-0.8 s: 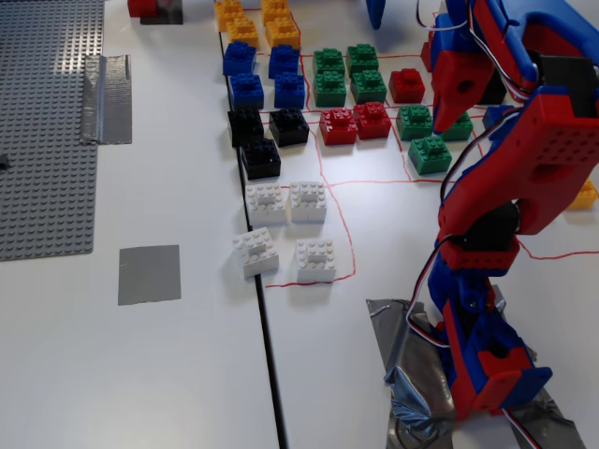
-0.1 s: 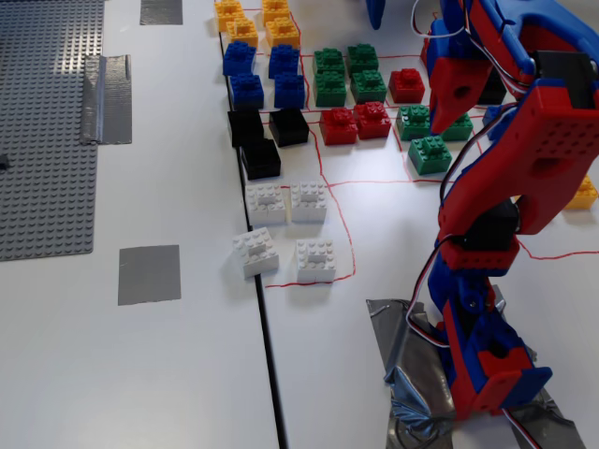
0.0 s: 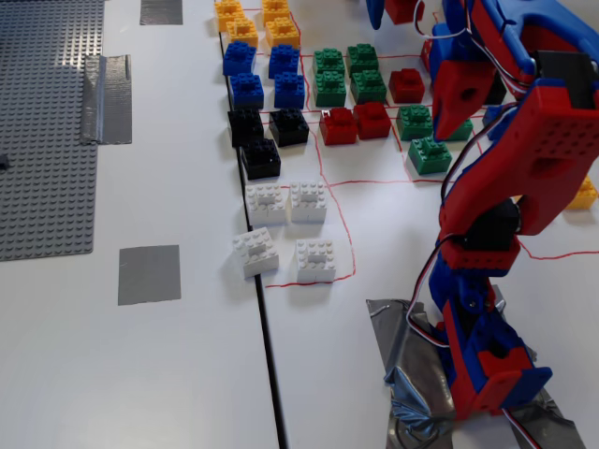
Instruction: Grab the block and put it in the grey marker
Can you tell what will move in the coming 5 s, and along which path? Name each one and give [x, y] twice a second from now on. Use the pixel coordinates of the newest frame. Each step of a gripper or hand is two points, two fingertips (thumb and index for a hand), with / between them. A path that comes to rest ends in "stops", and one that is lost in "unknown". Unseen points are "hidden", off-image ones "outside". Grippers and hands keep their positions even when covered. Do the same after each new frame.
green block: [430, 155] [430, 155] [430, 155] [430, 155] [430, 155] [432, 161] [422, 132] [397, 115] [315, 144] [232, 174] [192, 203]
red block: [403, 8] [401, 50] [401, 58] [401, 58] [401, 58] [401, 58] [401, 58] [401, 58] hidden hidden hidden
green block: [328, 64] [328, 64] [328, 64] [335, 64] [347, 18] hidden hidden hidden hidden hidden hidden
green block: [362, 60] [362, 60] [362, 60] [362, 60] [376, 16] hidden hidden hidden hidden hidden hidden
red and blue gripper: [430, 79]/[437, 140] [433, 100]/[452, 151] [436, 120]/[454, 163] [431, 133]/[450, 170] [430, 136]/[448, 172] [430, 140]/[447, 175] [415, 113]/[440, 144] [386, 97]/[417, 125] [298, 131]/[337, 151] [210, 164]/[258, 178] [162, 195]/[216, 203]
human hand: outside [415, 43]/[401, 49] [390, 44]/[359, 48] [380, 52]/[341, 51] [394, 14]/[354, 4] outside outside outside outside [506, 9]/[472, 13] outside

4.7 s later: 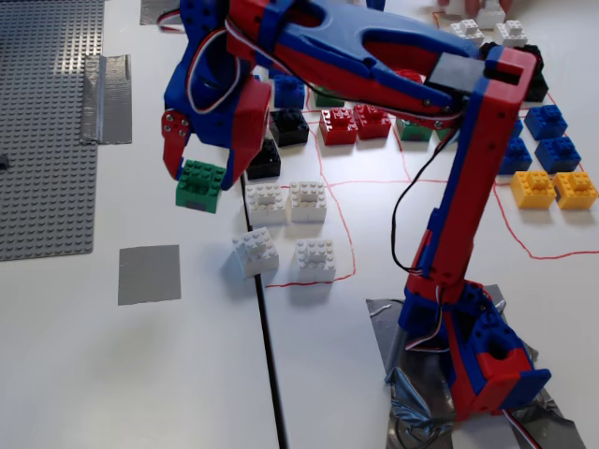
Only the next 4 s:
green block: [199, 185] [187, 215] [174, 245] [161, 275] stops
red and blue gripper: [175, 178]/[226, 188] [153, 207]/[210, 213] [130, 236]/[194, 239] [108, 266]/[178, 264] [203, 178]/[252, 184] [299, 91]/[326, 105] [386, 23]/[395, 46] [442, 32]/[446, 69] [449, 34]/[452, 73]

